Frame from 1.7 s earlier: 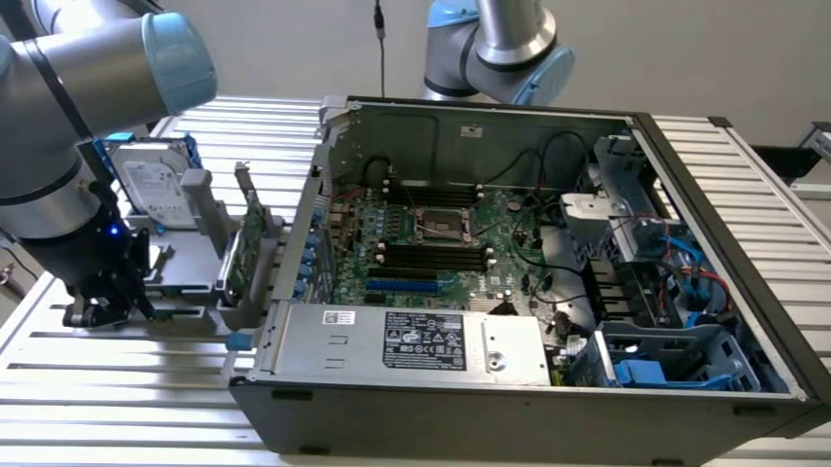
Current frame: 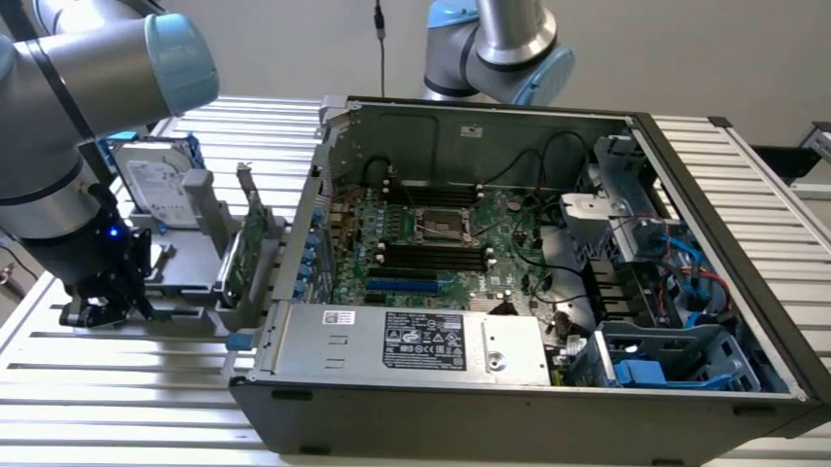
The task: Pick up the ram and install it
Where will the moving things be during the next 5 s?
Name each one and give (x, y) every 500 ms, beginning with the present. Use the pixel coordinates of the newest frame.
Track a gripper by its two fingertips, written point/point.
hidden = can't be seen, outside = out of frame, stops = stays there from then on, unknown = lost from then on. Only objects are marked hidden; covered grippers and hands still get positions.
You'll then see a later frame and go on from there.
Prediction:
green RAM stick: (143, 315) (141, 313) (136, 309) (129, 299) (121, 289) (113, 278) (104, 266) (95, 250) (90, 234) (91, 220) (109, 209)
gripper: (140, 317)/(139, 320) (139, 316)/(138, 318) (137, 312)/(135, 315) (131, 303)/(129, 306) (122, 291)/(121, 293) (114, 278)/(112, 280) (104, 264)/(102, 266) (95, 248)/(93, 251) (87, 232)/(85, 234) (90, 216)/(87, 219) (106, 204)/(104, 207)

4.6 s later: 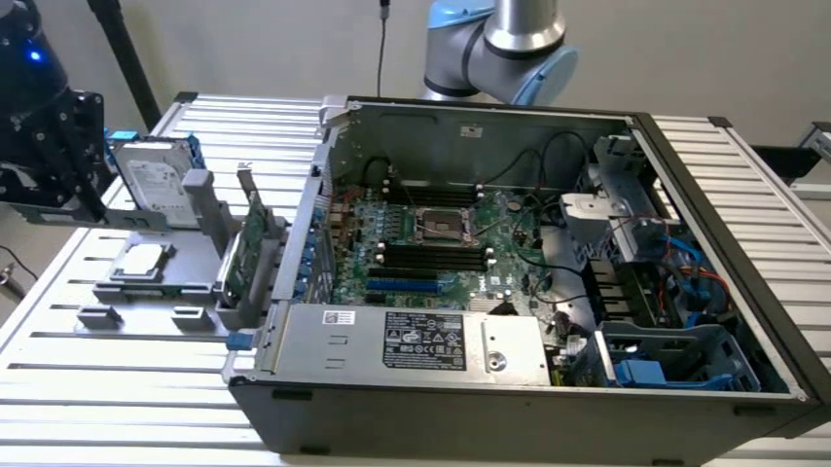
green RAM stick: (91, 217) (113, 207) (135, 197) (157, 187) (179, 178) (206, 174) (233, 171) (259, 167) (284, 166) (308, 167) (331, 170)
gripper: (92, 214)/(90, 216) (110, 202)/(108, 205) (132, 192)/(130, 194) (156, 182)/(154, 184) (180, 173)/(178, 176) (205, 167)/(204, 170) (232, 163)/(230, 166) (258, 160)/(257, 163) (284, 159)/(283, 162) (308, 159)/(307, 162) (330, 162)/(329, 165)

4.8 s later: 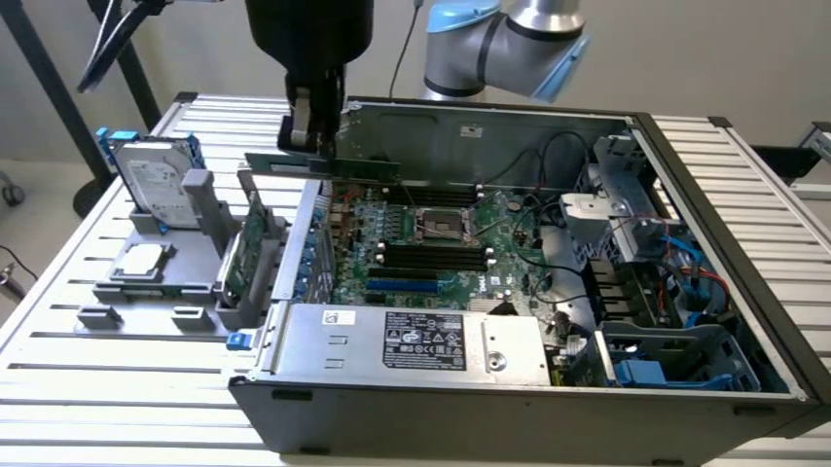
green RAM stick: (322, 167) (344, 173) (367, 179) (385, 178) (401, 175) (418, 173) (422, 167) (426, 162) (431, 157) stops
gripper: (321, 161)/(320, 163) (345, 165)/(344, 167) (366, 172)/(365, 175) (385, 174)/(385, 177) (402, 172)/(401, 175) (417, 170)/(416, 173) (426, 167)/(426, 169) (428, 160)/(428, 162) (431, 155)/(431, 157) (436, 152)/(436, 154) (440, 154)/(440, 155)

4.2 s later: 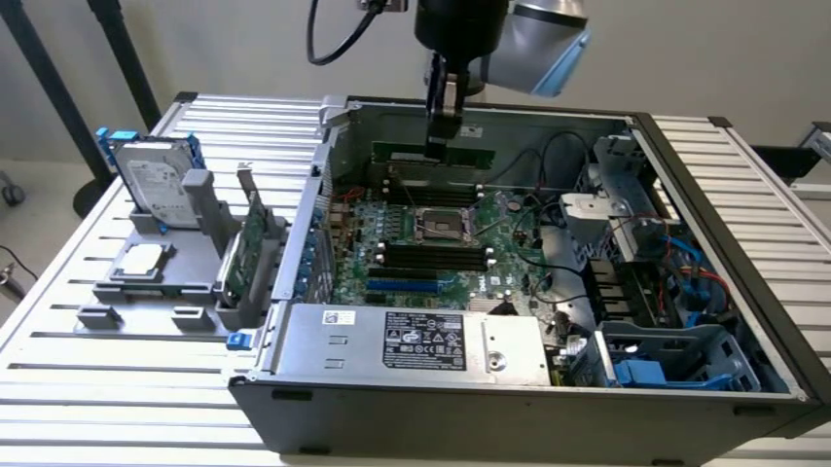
green RAM stick: (432, 154) (435, 157) (438, 159) (441, 161) (442, 161) (443, 162) (444, 162) (444, 162) (443, 169) (443, 177) (442, 185)
gripper: (433, 154)/(433, 156) (437, 152)/(437, 154) (441, 155)/(441, 157) (441, 159)/(441, 160) (445, 161)/(445, 163) (445, 161)/(445, 163) (445, 161)/(445, 163) (445, 161)/(445, 163) (445, 166)/(444, 167) (444, 174)/(444, 176) (443, 183)/(443, 185)

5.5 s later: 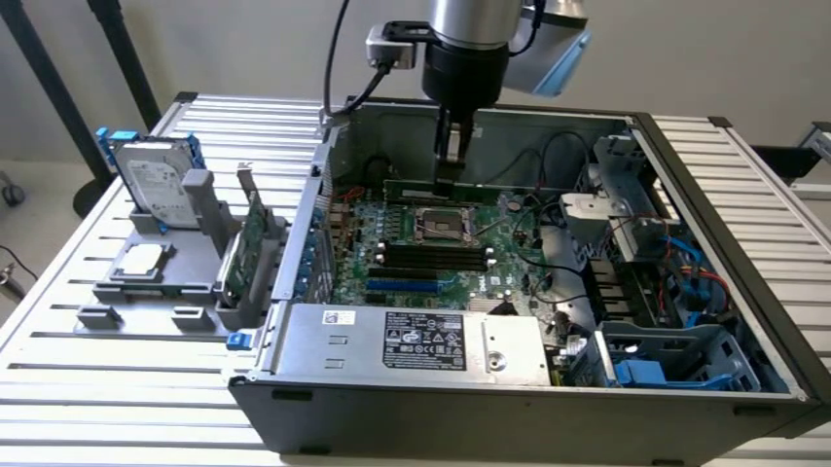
green RAM stick: (441, 193) (440, 201) (440, 208) (439, 214) (439, 220) (438, 226) (438, 232) (438, 238) (437, 242) stops
gripper: (443, 192)/(443, 193) (442, 199)/(442, 201) (442, 207)/(441, 209) (441, 214)/(441, 215) (440, 220)/(440, 222) (440, 226)/(439, 228) (439, 231)/(439, 233) (438, 237)/(438, 239) (438, 242)/(438, 243) stops

